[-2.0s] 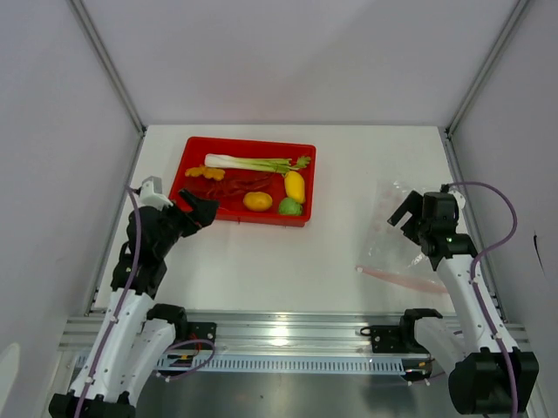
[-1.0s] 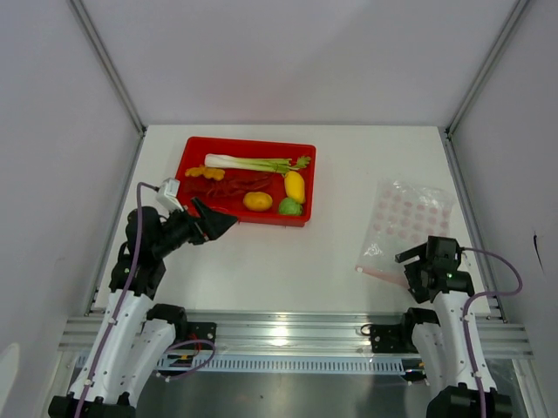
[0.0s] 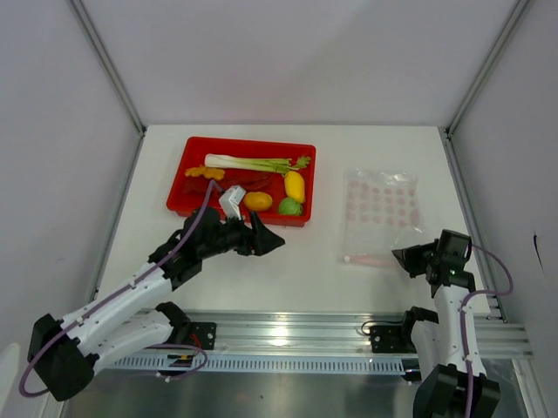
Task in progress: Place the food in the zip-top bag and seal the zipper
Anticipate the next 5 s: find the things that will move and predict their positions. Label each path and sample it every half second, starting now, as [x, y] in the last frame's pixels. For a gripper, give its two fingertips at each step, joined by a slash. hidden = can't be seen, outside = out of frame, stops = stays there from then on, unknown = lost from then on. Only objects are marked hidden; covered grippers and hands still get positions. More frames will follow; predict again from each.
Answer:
clear zip-top bag: [383, 219] [372, 206] [367, 200] [370, 200] [371, 199] [375, 196] [376, 193] [366, 198] [368, 207] [370, 216] [368, 218]
robot's left gripper: [267, 239]/[284, 240] [307, 250]/[322, 252] [350, 241]/[364, 241] [352, 246]/[369, 243] [363, 233]/[382, 228] [369, 229]/[375, 227] [360, 230]/[361, 230] [342, 230]/[343, 230] [335, 237]/[336, 237] [332, 244]/[332, 244] [330, 246]/[331, 246]
robot's right gripper: [394, 252]/[394, 252] [391, 218]/[391, 218] [386, 209]/[386, 209] [390, 204]/[390, 204] [391, 203]/[391, 203] [390, 206]/[390, 206] [384, 207]/[381, 218] [365, 216]/[380, 225] [343, 236]/[364, 230] [358, 233]/[375, 226] [364, 228]/[365, 228]

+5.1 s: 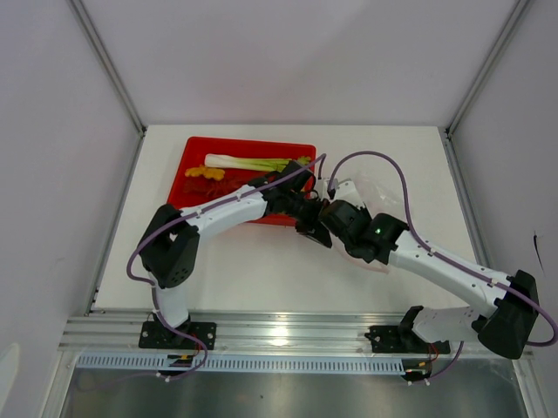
clear zip-top bag: [368, 219] [378, 223] [384, 222] [383, 220] [382, 220] [385, 217] stops
red toy lobster: [230, 186] [230, 186] [230, 186] [230, 186] [230, 186] [230, 186] [230, 186] [230, 186] [227, 188] [223, 195] [225, 198]
yellow toy mango: hidden [295, 186] [295, 186] [295, 186] [295, 186] [295, 186] [295, 186] [295, 186] [295, 186] [295, 188] [294, 198]
orange-yellow toy potato: hidden hidden [257, 201] [257, 201] [257, 201] [257, 201] [257, 201] [257, 201] [258, 202] [259, 210] [257, 219]
round green toy cabbage: hidden [290, 207] [290, 207] [290, 207] [290, 207] [290, 207] [290, 207] [289, 207] [286, 207] [290, 210] [284, 220]
robot's left gripper: [330, 245]/[331, 246] [302, 207]/[325, 215] [226, 176]/[253, 163] [198, 190]/[218, 169] [182, 199]/[195, 176] [186, 201]/[196, 180] [190, 198]/[198, 180] [192, 200]/[197, 184] [185, 197]/[188, 188] [185, 181]/[185, 181] [185, 180]/[185, 180]
robot's right gripper: [364, 228]/[364, 228] [366, 232]/[366, 232] [372, 223]/[372, 223] [360, 223]/[360, 223] [361, 221]/[361, 221] [362, 218]/[362, 218] [370, 214]/[370, 214] stops

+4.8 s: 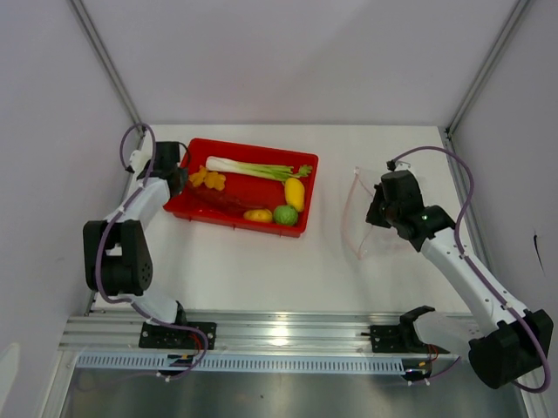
clear zip-top bag: [390, 214] [387, 217] [384, 220] [380, 220] [371, 219] [364, 219] [359, 219] [353, 219] [350, 219] [349, 211] [349, 206]
red toy lobster: [222, 200] [228, 194] [233, 189] [234, 181] [260, 189] [287, 178] [296, 170] [302, 163] [310, 167] [321, 178] [324, 176]
red plastic tray: [243, 187] [242, 193] [242, 199] stops
green and white celery stalk: [258, 169] [259, 175] [261, 181] stops
yellow toy mango: [295, 194] [293, 203] [291, 212] [291, 212] [291, 212] [291, 212] [291, 212] [291, 212] [291, 212] hidden hidden
orange-yellow toy potato: [258, 216] [256, 223] [254, 231] [254, 232] [254, 232] [254, 232] [254, 232] [254, 232] [254, 232] hidden hidden
round green toy cabbage: [285, 215] [283, 226] [281, 236] [281, 237] [281, 237] [281, 237] [281, 237] [281, 237] [281, 237] [281, 237] hidden
robot's left gripper: [180, 181]/[180, 181] [187, 174]/[187, 174] [189, 152]/[189, 152] [189, 131]/[189, 131] [231, 138]/[231, 138] [259, 124]/[259, 124] [259, 110]/[259, 110] [277, 114]/[277, 114] [292, 119]/[292, 119] [314, 133]/[314, 133] [322, 133]/[322, 133]
robot's right gripper: [369, 214]/[369, 214] [368, 218]/[368, 218] [366, 219]/[366, 219] [360, 216]/[360, 216] [348, 211]/[348, 211] [342, 208]/[342, 208] [343, 209]/[343, 209] [339, 206]/[339, 206] [337, 205]/[337, 205] [336, 201]/[336, 201] [337, 197]/[337, 197]

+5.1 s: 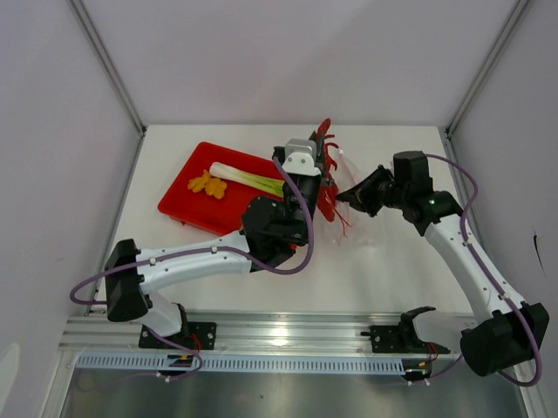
clear zip-top bag: [350, 206] [354, 211] [359, 216] [358, 214] [345, 207] [345, 207] [347, 205] [349, 204] [347, 201] [345, 202] [344, 210]
robot's left gripper: [320, 132]/[320, 132] [316, 125]/[316, 125] [324, 138]/[324, 138] [322, 146]/[322, 146] [318, 138]/[318, 138] [316, 133]/[316, 133] [316, 138]/[316, 138] [321, 141]/[321, 141] [327, 151]/[327, 151] [331, 153]/[331, 153] [325, 137]/[325, 137]

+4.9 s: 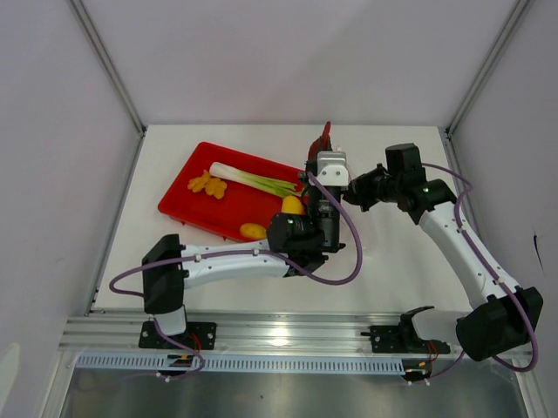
clear zip-top bag: [344, 209] [344, 215] [346, 217] [347, 213] [344, 213] [349, 219] [346, 218] [343, 218] [342, 220] [345, 226] [344, 226]
red toy lobster: [320, 177] [319, 189] [320, 192] [324, 198] [324, 197] [323, 195] [322, 197] [322, 200] [321, 203] [321, 208] [325, 215]
robot's left gripper: [327, 137]/[327, 137] [327, 155]/[327, 155] [320, 152]/[320, 152] [326, 161]/[326, 161] [325, 160]/[325, 160] [328, 154]/[328, 154] [328, 153]/[328, 153] [330, 154]/[330, 154] [330, 161]/[330, 161] [328, 164]/[328, 164] [332, 171]/[332, 171]

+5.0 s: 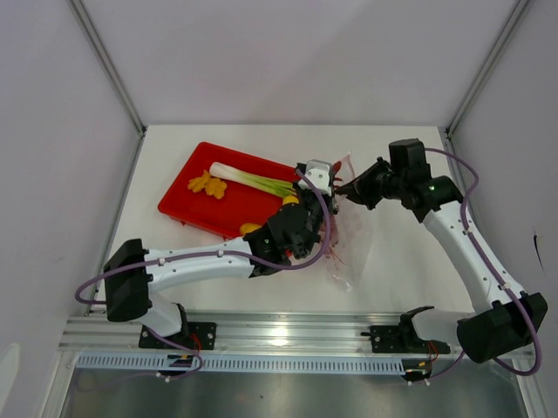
clear zip-top bag: [344, 226] [344, 224] [359, 237] [370, 232] [364, 225] [351, 219] [356, 228] [357, 229] [359, 233] stops
red toy lobster: [325, 215] [335, 226] [354, 242] [367, 237] [360, 230] [350, 224] [355, 234] [356, 237] [359, 240] stops
robot's left gripper: [332, 171]/[333, 171] [323, 175]/[344, 180] [290, 151]/[323, 155] [247, 161]/[273, 155] [240, 171]/[262, 160] [229, 169]/[248, 153] [215, 178]/[225, 158] [214, 174]/[221, 157] [215, 181]/[220, 165] [218, 170]/[218, 170] [215, 174]/[215, 174]
robot's right gripper: [336, 191]/[336, 191] [338, 187]/[338, 187] [352, 197]/[352, 197] [373, 187]/[373, 187] [337, 182]/[337, 182] [334, 181]/[334, 181] [337, 193]/[337, 193] [338, 196]/[338, 196] [340, 200]/[340, 200] stops

